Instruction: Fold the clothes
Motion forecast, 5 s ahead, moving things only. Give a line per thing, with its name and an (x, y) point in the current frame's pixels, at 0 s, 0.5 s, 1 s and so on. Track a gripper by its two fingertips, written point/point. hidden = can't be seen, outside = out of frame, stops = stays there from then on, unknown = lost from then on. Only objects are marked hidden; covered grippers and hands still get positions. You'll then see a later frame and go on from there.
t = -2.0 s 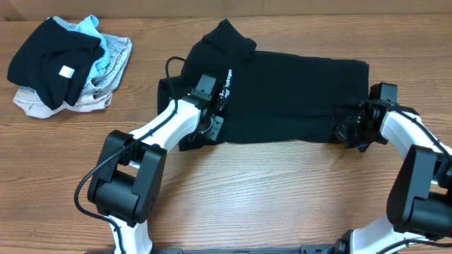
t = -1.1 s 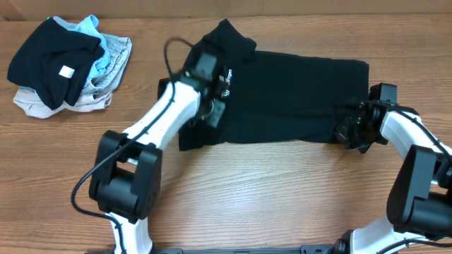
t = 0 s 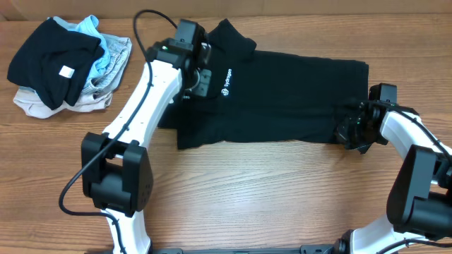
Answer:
black T-shirt with white logo: (265, 95) (265, 95) (265, 95) (265, 95) (256, 100) (245, 105) (234, 108) stops
robot's left gripper: (198, 89)/(199, 89) (206, 111)/(207, 111) (210, 89)/(214, 90) (194, 114)/(203, 116) (186, 131)/(187, 131) (149, 137)/(149, 137) (147, 121)/(147, 121) (152, 129)/(153, 129) (155, 141)/(157, 141) stops
robot's right gripper: (337, 139)/(337, 139) (336, 139)/(337, 140) (336, 138)/(338, 139) (334, 140)/(338, 144) (347, 125)/(354, 131) (341, 118)/(351, 126) (325, 147)/(332, 152) (324, 150)/(335, 157) (322, 154)/(333, 160) (322, 149)/(329, 153) (333, 163)/(333, 163)

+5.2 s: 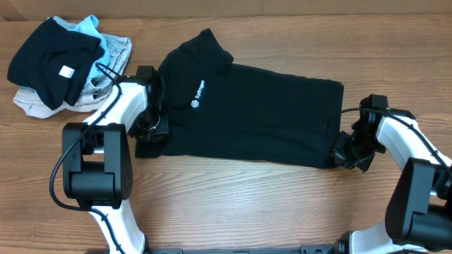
black T-shirt with white logo: (237, 111) (239, 114) (239, 114) (240, 115) (240, 116) (240, 116) (240, 116) (238, 118) (249, 123) (254, 126) (254, 126)
robot's left gripper: (153, 141)/(158, 140) (153, 141)/(157, 140) (153, 141)/(158, 140) (153, 141)/(158, 140) (153, 140)/(158, 140) (152, 140)/(158, 140) (154, 141)/(156, 141) (157, 127)/(157, 127) (152, 128)/(162, 127) (194, 85)/(203, 86) (199, 77)/(199, 77)
robot's right gripper: (336, 165)/(336, 165) (333, 159)/(339, 163) (326, 154)/(334, 159) (328, 150)/(337, 155) (330, 161)/(331, 161) (335, 163)/(335, 164) (327, 149)/(338, 157) (318, 161)/(319, 162) (342, 171)/(343, 173) (347, 133)/(358, 144) (338, 126)/(350, 138)

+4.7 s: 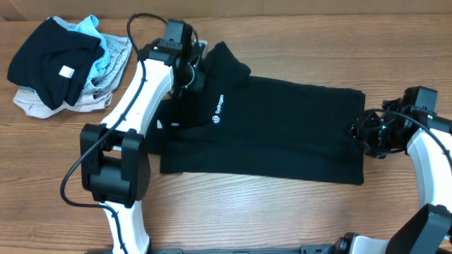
black T-shirt with white logo: (254, 126) (254, 126) (253, 127) (250, 128) (250, 128) (250, 128) (250, 128) (250, 127) (249, 126) (248, 116) (248, 122)
robot's left gripper: (200, 84)/(200, 84) (200, 77)/(200, 77) (189, 101)/(189, 101) (177, 87)/(190, 87) (191, 45)/(210, 49) (202, 56)/(204, 56) (205, 67)/(205, 67) (197, 48)/(197, 48) (191, 52)/(191, 52) (177, 51)/(177, 51) (174, 78)/(174, 78)
robot's right gripper: (344, 130)/(354, 141) (331, 125)/(343, 136) (322, 117)/(337, 128) (330, 102)/(347, 114) (327, 112)/(345, 124) (333, 83)/(356, 96) (336, 79)/(356, 89) (339, 84)/(350, 90) (338, 85)/(347, 90) (347, 67)/(347, 67) (357, 84)/(357, 84)

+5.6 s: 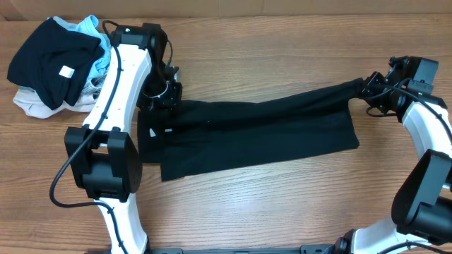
black T-shirt with white logo: (247, 134) (248, 136) (249, 138) (249, 138) (249, 138) (249, 138) (246, 140) (230, 139) (218, 137) (216, 136) (213, 135)
robot's left gripper: (172, 118)/(172, 118) (178, 136)/(179, 136) (176, 148)/(177, 148) (173, 147)/(178, 147) (175, 145)/(175, 145) (175, 144)/(175, 144) (182, 156)/(183, 156) (151, 153)/(151, 153) (144, 135)/(145, 135) (141, 139)/(143, 139) (127, 145)/(131, 145)
robot's right gripper: (358, 86)/(358, 87) (357, 107)/(358, 108) (359, 114)/(361, 116) (352, 98)/(370, 112) (350, 116)/(351, 117) (355, 125)/(365, 132) (358, 135)/(361, 137) (345, 116)/(354, 124) (302, 130)/(305, 131) (316, 137)/(328, 142) (309, 136)/(329, 146)

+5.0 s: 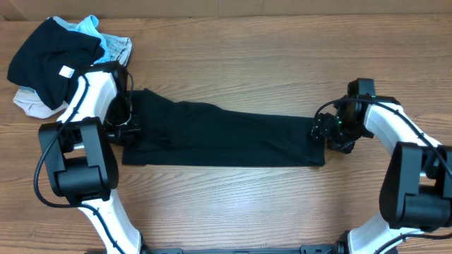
black T-shirt with white logo: (213, 135) (213, 135) (221, 133) (230, 130) (226, 130) (222, 130) (219, 130) (218, 130) (218, 130) (218, 130) (224, 130)
robot's left gripper: (127, 145)/(130, 145) (127, 139)/(139, 137) (118, 112)/(136, 109) (120, 108)/(139, 104) (122, 108)/(141, 104) (123, 108)/(142, 104) (125, 108)/(144, 104) (132, 108)/(153, 104) (131, 110)/(155, 106) (147, 140)/(175, 133) (162, 131)/(186, 126)
robot's right gripper: (309, 137)/(328, 147) (307, 146)/(308, 147) (342, 127)/(342, 127) (297, 116)/(298, 116) (258, 120)/(258, 120) (232, 117)/(247, 120) (257, 121)/(258, 121) (222, 152)/(222, 152) (241, 125)/(243, 125) (244, 133)/(246, 134) (244, 133)/(246, 134)

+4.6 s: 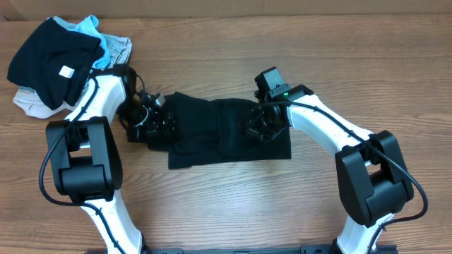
black T-shirt with white logo: (218, 130) (225, 130) (233, 131) (226, 133) (217, 135) (211, 136) (210, 135) (210, 134) (210, 132) (215, 133) (217, 134)
robot's left gripper: (152, 141)/(179, 135) (165, 127)/(188, 122) (188, 125)/(198, 125) (169, 131)/(171, 130) (195, 106)/(197, 106) (209, 126)/(232, 136) (201, 100)/(234, 110) (208, 122)/(208, 122) (207, 127)/(210, 128) (226, 125)/(226, 125) (223, 141)/(223, 141)
robot's right gripper: (244, 133)/(246, 134) (244, 133)/(246, 134) (246, 134)/(247, 134) (269, 128)/(270, 129) (288, 121)/(288, 121) (288, 121)/(288, 121) (288, 122)/(290, 123) (288, 123)/(290, 124) (275, 110)/(277, 111) (287, 102)/(290, 104) (278, 104)/(281, 105)

